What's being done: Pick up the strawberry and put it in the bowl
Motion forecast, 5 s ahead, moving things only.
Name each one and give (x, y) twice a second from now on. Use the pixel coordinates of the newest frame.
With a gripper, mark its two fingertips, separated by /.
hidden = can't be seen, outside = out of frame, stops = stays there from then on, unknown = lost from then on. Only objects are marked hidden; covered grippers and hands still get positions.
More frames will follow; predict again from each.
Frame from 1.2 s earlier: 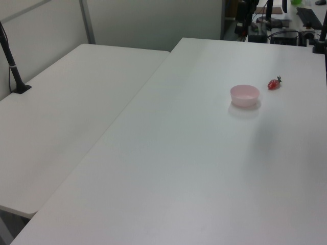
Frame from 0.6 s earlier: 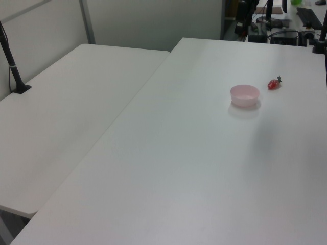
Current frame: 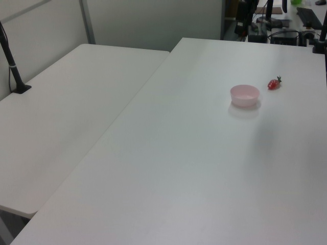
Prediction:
red strawberry: (274, 84) (274, 84) (274, 84) (274, 84) (274, 84) (276, 84) (279, 84) stops
gripper: (248, 25)/(240, 33) (255, 22)/(252, 31) (270, 42)/(266, 53) (266, 64)/(273, 75) (265, 76)/(275, 84) (265, 82)/(272, 87) (268, 85)/(271, 87) (273, 77)/(278, 83) (278, 75)/(276, 84) (278, 79)/(278, 87) (281, 83)/(281, 88)

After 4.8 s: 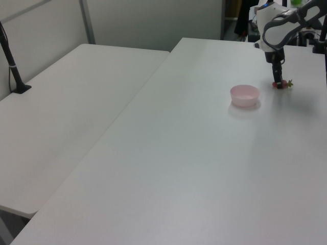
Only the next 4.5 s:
red strawberry: (282, 84) (282, 84) (279, 78) (258, 78) (247, 92) (246, 96) stops
gripper: (280, 82)/(280, 88) (281, 83)/(281, 87) (279, 77)/(279, 81) (254, 72)/(253, 75) (248, 82)/(246, 87) (248, 73)/(245, 81) (261, 36)/(255, 42) (272, 19)/(264, 24) (258, 18)/(251, 24) (256, 20)/(250, 27)

